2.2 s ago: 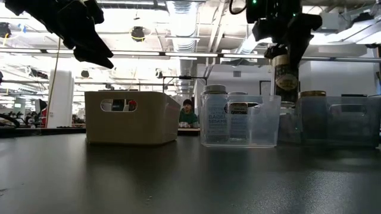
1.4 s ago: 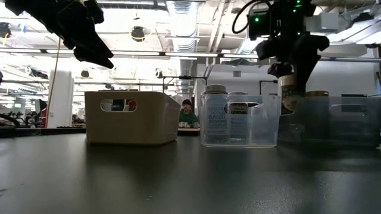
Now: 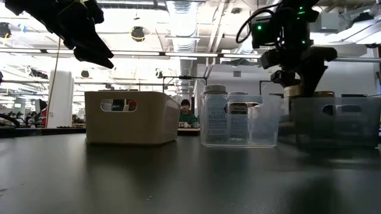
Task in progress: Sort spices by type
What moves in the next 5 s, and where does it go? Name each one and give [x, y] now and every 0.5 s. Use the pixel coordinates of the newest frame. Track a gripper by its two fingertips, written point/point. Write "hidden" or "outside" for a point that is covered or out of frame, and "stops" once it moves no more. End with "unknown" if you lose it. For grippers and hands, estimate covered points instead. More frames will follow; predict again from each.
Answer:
robot's left gripper: [113, 65]/[112, 57] [113, 65]/[112, 57] [113, 65]/[112, 57] [113, 65]/[112, 57] [113, 65]/[112, 57] [113, 65]/[114, 55] [115, 60]/[117, 49] [122, 43]/[125, 33] [135, 44]/[139, 37] [129, 20]/[136, 9] [45, 26]/[67, 19]
robot's right gripper: [306, 101]/[292, 105] [302, 101]/[288, 105] [303, 101]/[288, 103] [299, 81]/[286, 86] [294, 59]/[290, 66] [289, 19]/[294, 36] [241, 34]/[248, 48] [238, 41]/[248, 56] [278, 36]/[289, 50] [289, 35]/[298, 50] [301, 38]/[304, 50]

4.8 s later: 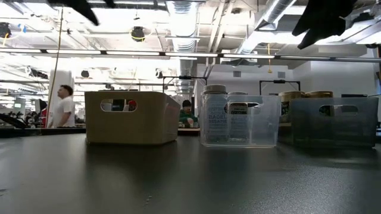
red and white spice tin: hidden hidden hidden hidden hidden hidden [10, 55] [62, 41] [128, 68] [137, 79] [137, 96]
robot's left gripper: [98, 24]/[112, 10] outside/[6, 16] outside outside outside outside outside [79, 42]/[84, 29] [127, 71]/[123, 62] [138, 77]/[130, 71] [141, 95]/[131, 91]
robot's right gripper: [294, 34]/[299, 48] [306, 38]/[308, 50] [307, 38]/[308, 50] [307, 38]/[308, 50] [307, 38]/[308, 50] [307, 38]/[308, 50] [306, 37]/[308, 49] [300, 35]/[304, 48] [289, 40]/[300, 53] stops

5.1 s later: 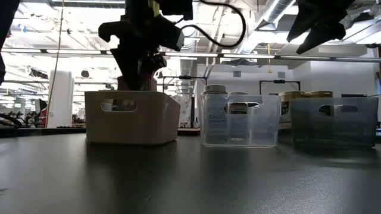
red and white spice tin: [138, 100] [135, 115] stops
robot's left gripper: [141, 96]/[131, 93] [136, 111]/[125, 109] [142, 111]/[132, 110] [142, 111]/[132, 110] [142, 111]/[133, 110] [142, 112]/[131, 109] [142, 103]/[133, 99] [148, 66]/[143, 59] [139, 31]/[134, 17] [141, 20]/outside [138, 22]/outside
robot's right gripper: [287, 41]/[298, 53] [285, 39]/[296, 52] [285, 39]/[296, 52] [286, 40]/[296, 52] [285, 39]/[296, 52] [285, 39]/[296, 52] [285, 39]/[296, 52] [290, 40]/[296, 53] [304, 21]/[288, 31] [379, 29]/[333, 37] outside

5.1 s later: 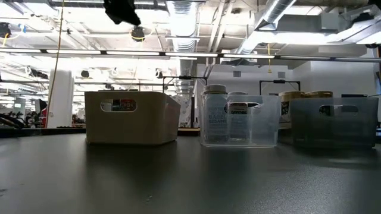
robot's left gripper: [138, 21]/outside [131, 18]/outside [131, 14]/outside [131, 14]/outside [130, 15]/outside [133, 16]/outside [133, 16]/outside [133, 16]/outside [136, 14]/outside stops

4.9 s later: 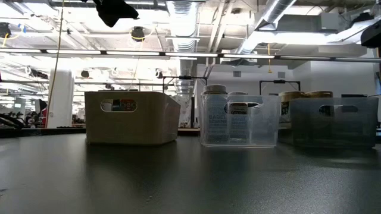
white-lidded bagel seasoning jar: hidden hidden hidden [264, 14] [257, 47] [249, 81] [243, 108] [244, 114] stops
robot's left gripper: [136, 14]/outside [137, 14]/outside [135, 15]/outside [129, 22]/[116, 2] [116, 23]/[102, 3] [115, 24]/[101, 4] [115, 24]/[101, 4] [115, 24]/[102, 5] stops
robot's right gripper: outside outside outside outside/[259, 14] [250, 55]/[245, 63] [246, 79]/[241, 84] [245, 100]/[239, 104] [245, 104]/[239, 108] stops

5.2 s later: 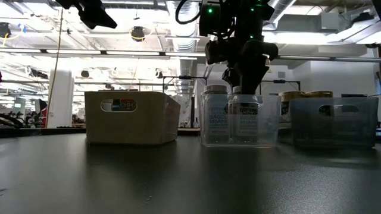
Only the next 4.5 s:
robot's left gripper: [116, 25]/[102, 7] [116, 25]/[102, 7] [115, 25]/[102, 8] [116, 25]/[102, 8] [116, 25]/[102, 8] [115, 26]/[103, 7] [116, 25]/[104, 6] [117, 27]/[108, 11] [118, 28]/[110, 13] [124, 28]/[125, 11]
robot's right gripper: [245, 103]/[238, 107] [246, 104]/[238, 107] [243, 103]/[235, 107] [239, 87]/[230, 94] [242, 47]/[236, 60] [261, 9]/[262, 21] outside/[299, 9] [299, 32]/[313, 45] [314, 26]/[317, 43] [293, 18]/[288, 39]

